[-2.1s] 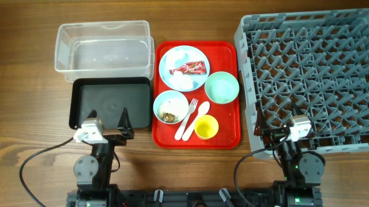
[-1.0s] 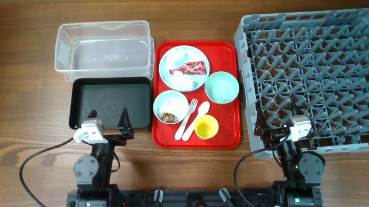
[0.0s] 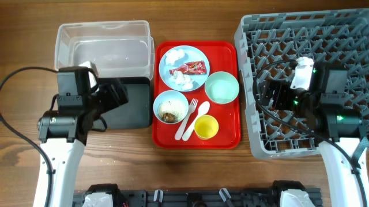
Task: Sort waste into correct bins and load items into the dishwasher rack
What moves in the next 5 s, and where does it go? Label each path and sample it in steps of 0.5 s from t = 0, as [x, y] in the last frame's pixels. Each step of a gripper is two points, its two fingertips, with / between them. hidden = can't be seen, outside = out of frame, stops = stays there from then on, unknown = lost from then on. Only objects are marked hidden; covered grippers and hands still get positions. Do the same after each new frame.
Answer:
crumpled white napkin: [182, 81] [182, 81] hidden hidden hidden [121, 55] [121, 55] [119, 54] [119, 53] [119, 53] hidden
crumpled white napkin: [175, 56] [175, 56] hidden hidden [175, 56] hidden hidden hidden [136, 66] stops
red wrapper: [190, 68] [190, 68] [190, 68] [190, 69] [190, 69] [190, 69] [190, 68] [190, 68] [190, 68] hidden [134, 28]
robot's left gripper: [97, 101]/[125, 89] [167, 61]/[189, 62] [173, 75]/[191, 77] [170, 49]/[170, 49] [137, 33]/[152, 31] [177, 57]/[191, 59] [181, 47]/[181, 47] [153, 42]/[165, 42] [178, 74]/[192, 78] [181, 78]/[182, 78] [157, 46]/[157, 46]

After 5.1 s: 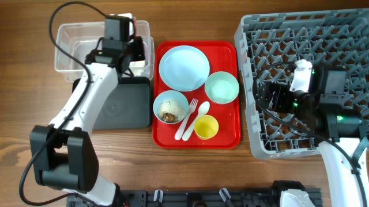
red wrapper: [134, 28] hidden [110, 58] stops
light blue bowl: [171, 107] [171, 107] [171, 107] [167, 106] [147, 102] [127, 98] [115, 92] [118, 86] [123, 84] [160, 98] [171, 102]
rice with brown food scraps: [170, 111] [170, 111] [170, 111] [166, 111] [143, 113] [121, 114] [108, 114] stops
robot's left gripper: [137, 45]/[137, 45] [148, 66]/[160, 66] [185, 102]/[196, 102] [186, 106]/[186, 106] [152, 84]/[152, 83] [115, 90]/[115, 90] [113, 86]/[113, 86] [123, 82]/[123, 82] [123, 78]/[123, 78] [178, 92]/[178, 92] [182, 105]/[192, 108]

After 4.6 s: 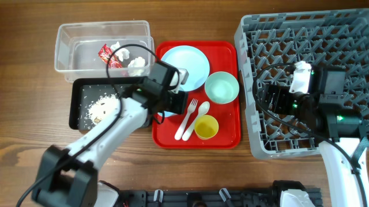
yellow cup: [206, 127] [206, 127] [211, 108] [215, 88] [219, 74] [219, 75] [214, 70] [216, 68] [217, 68] [271, 87] [325, 106]
robot's left gripper: [185, 101]/[185, 101] [186, 96]/[196, 99] [197, 124]/[202, 126] [186, 61]/[186, 61] [216, 80]/[216, 80] [209, 76]/[209, 76] [210, 76]/[210, 76] [211, 74]/[212, 74] [192, 79]/[199, 74] [140, 73]/[154, 69] [138, 74]/[152, 69]
robot's right gripper: [256, 96]/[286, 97] [256, 96]/[286, 97] [256, 96]/[286, 98] [253, 92]/[281, 93] [219, 91]/[222, 77] [212, 89]/[214, 78] [211, 87]/[214, 75] [211, 86]/[213, 75] [212, 80]/[219, 74] [295, 74]/[317, 81] [360, 102]/outside

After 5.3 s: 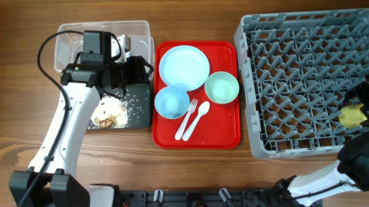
mint green bowl: [222, 87] [219, 90] [215, 92] [244, 69] [285, 38] [321, 10] hidden hidden hidden hidden [350, 58]
white plastic spoon: [196, 121] [194, 122] [192, 123] [190, 125] [187, 126] stops
robot's left gripper: [138, 74]/[152, 69] [131, 82]/[147, 76] [131, 82]/[147, 76] [131, 82]/[147, 77] [130, 82]/[147, 77] [130, 82]/[147, 76] [130, 82]/[147, 76] [130, 82]/[147, 76] [130, 82]/[147, 76] [130, 82]/[147, 76] [117, 92]/[140, 83]
robot's right gripper: [351, 100]/[368, 121] [230, 61]/[254, 55] [216, 80]/[236, 73] [225, 91]/[229, 90] [231, 88]/[231, 87] outside outside outside outside [354, 39]/outside [211, 54]/[234, 47]

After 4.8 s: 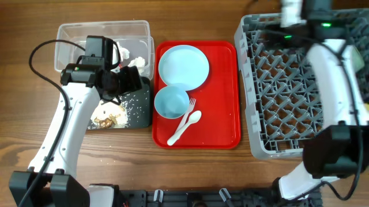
light blue bowl: [172, 102] [172, 102] [171, 106] [171, 106] [171, 106] [171, 106] [171, 106] [210, 68] [250, 31] hidden hidden
light blue plate: [184, 68] [184, 68] [187, 68] [251, 54] [316, 40] [323, 36] stops
robot's left gripper: [121, 90]/[143, 82] [117, 92]/[140, 82] [117, 92]/[140, 82] [117, 91]/[140, 82] [117, 91]/[140, 82] [116, 91]/[141, 80] [103, 99]/[129, 85] stops
robot's right gripper: [267, 36]/[295, 33] [203, 68]/[214, 68] [212, 67]/[212, 67] outside outside [288, 30]/[313, 30] [181, 100]/[194, 97] [189, 99]/[191, 98] [254, 29]/[254, 29] [320, 32]/[321, 32] [307, 47]/[307, 47]

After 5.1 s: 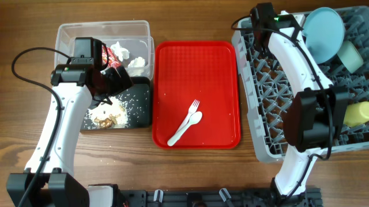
white plastic spoon: [185, 128] [185, 128] [185, 128] [185, 128] [185, 128] [185, 128] [189, 125] [193, 121] [199, 116] [222, 105] [268, 96]
robot's right gripper: [306, 50]/[306, 50] [252, 67]/[283, 66] [249, 89]/[250, 89] [246, 70]/[247, 70] [233, 69]/[243, 69] [176, 119]/[197, 121] [185, 127]/[191, 129] [195, 119]/[198, 120] [192, 118]/[193, 119] [226, 97]/[227, 97] [265, 97]/[268, 96]

